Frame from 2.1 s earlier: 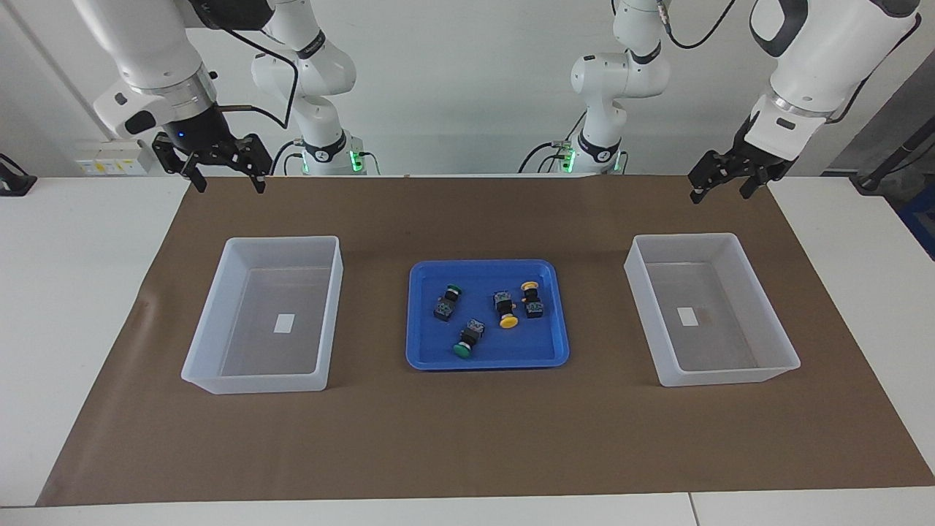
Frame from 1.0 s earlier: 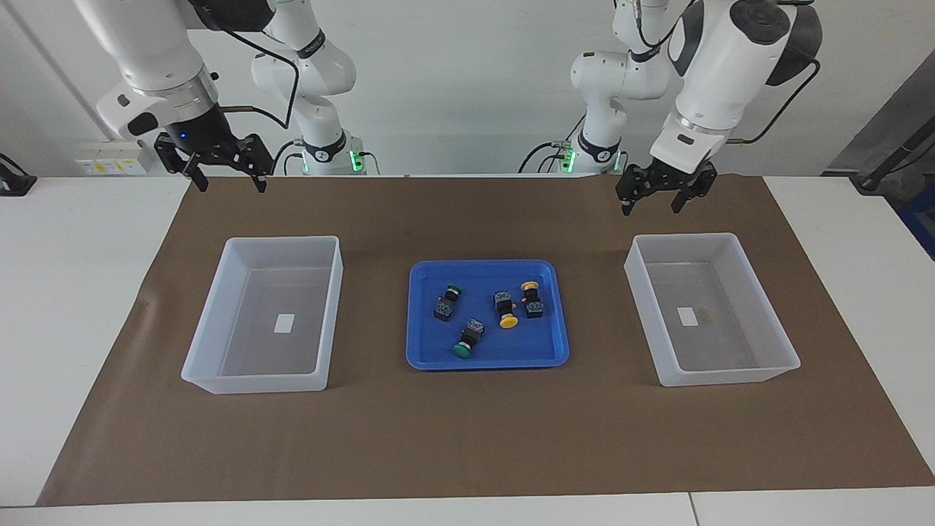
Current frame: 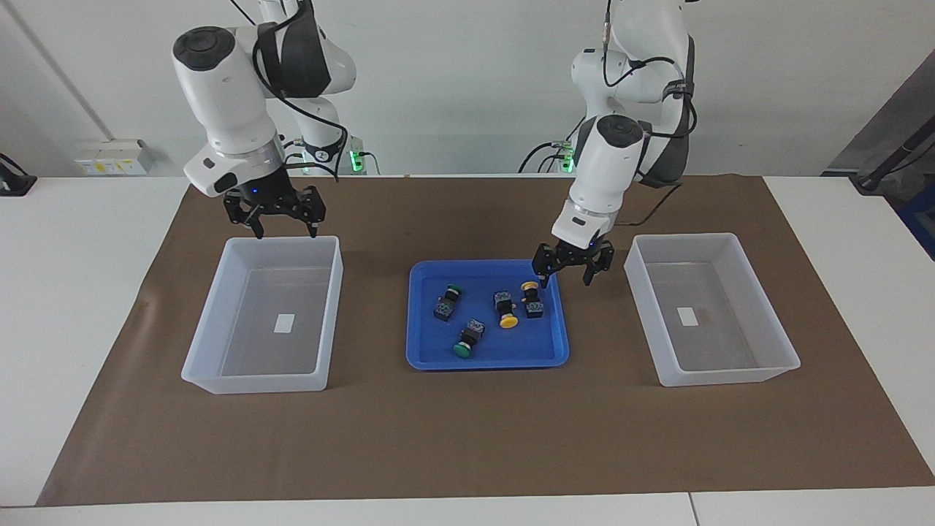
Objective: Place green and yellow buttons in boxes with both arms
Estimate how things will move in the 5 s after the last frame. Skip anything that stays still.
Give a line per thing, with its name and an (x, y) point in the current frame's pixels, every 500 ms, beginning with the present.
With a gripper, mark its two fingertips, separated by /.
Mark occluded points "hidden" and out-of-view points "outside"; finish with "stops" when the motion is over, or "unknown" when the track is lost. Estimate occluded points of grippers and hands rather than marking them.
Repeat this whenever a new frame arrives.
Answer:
green button: (447, 302) (447, 302) (447, 302) (447, 302) (447, 302) (446, 302) (427, 301) (345, 300) (281, 315) (266, 322) (265, 327)
yellow button: (532, 300) (532, 300) (532, 300) (536, 298) (580, 291) (643, 287) (694, 300) (683, 307) stops
robot's left gripper: (544, 286)/(584, 284) (518, 301)/(556, 301) (519, 306)/(555, 306) (528, 309)/(545, 309) (545, 303)/(563, 301) (645, 296)/(663, 292) (684, 311)/(701, 309) (674, 318)/(697, 315) (682, 298)/(724, 295) (617, 291)/(658, 283) (541, 291)/(582, 290)
robot's right gripper: (263, 236)/(312, 235) (345, 270)/(390, 271) (391, 290)/(432, 292) (411, 292)/(450, 296) (422, 296)/(458, 301) (437, 297)/(462, 302) (438, 293)/(451, 295) (337, 294)/(353, 295) (263, 309)/(279, 308) (260, 319)/(275, 317) (253, 325)/(279, 322)

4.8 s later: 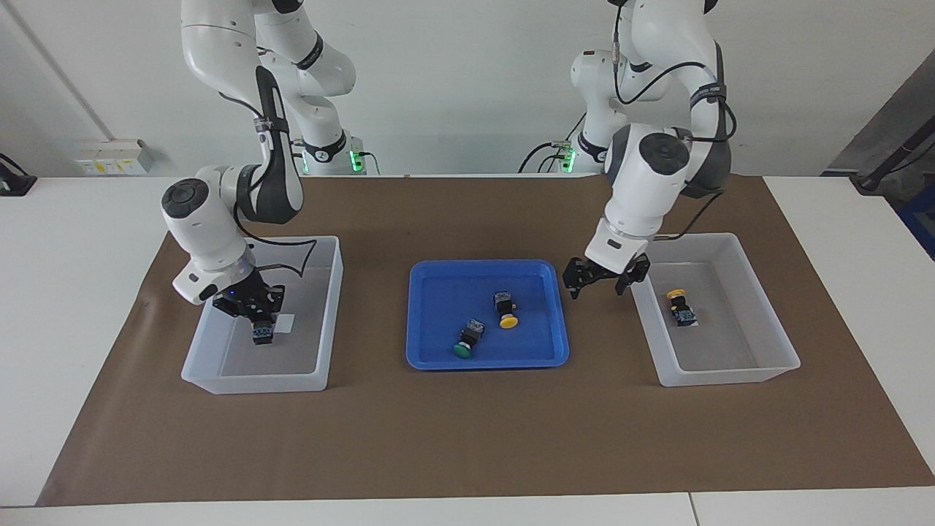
green button: (469, 339) (469, 339) (469, 339) (469, 339) (469, 339) (469, 339) (469, 339) (466, 337) (413, 319) (334, 308) (298, 306)
yellow button: (505, 310) (505, 310) (505, 310) (507, 310) (515, 310) (566, 305) (665, 302) (724, 305) (721, 312) stops
robot's left gripper: (577, 296)/(619, 292) (518, 288)/(559, 290) (496, 308)/(534, 311) (494, 312)/(521, 314) (499, 314)/(516, 315) (551, 309)/(570, 307) (650, 306)/(668, 303) (730, 303)/(749, 302) (712, 312)/(736, 311) (718, 298)/(758, 298) (729, 243)/(776, 243)
robot's right gripper: (257, 322)/(272, 321) (245, 325)/(287, 320) (271, 312)/(317, 307) (349, 307)/(391, 310) (410, 326)/(448, 331) (436, 330)/(473, 336) (452, 323)/(489, 327) (462, 326)/(479, 328) (425, 305)/(444, 306) (316, 296)/(335, 294) (291, 292)/(309, 289)

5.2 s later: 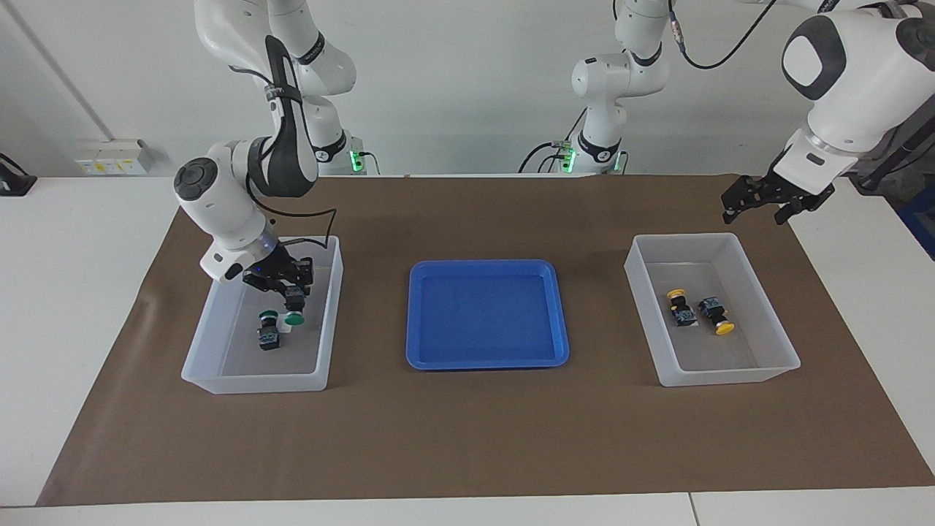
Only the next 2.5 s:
robot's left gripper: (730, 220)/(779, 221) (718, 195)/(766, 196) (702, 192)/(752, 195) stops
robot's right gripper: (289, 295)/(307, 292) (280, 298)/(311, 293) (257, 292)/(300, 287) (227, 239)/(276, 240) (211, 201)/(263, 202) (202, 193)/(256, 194)

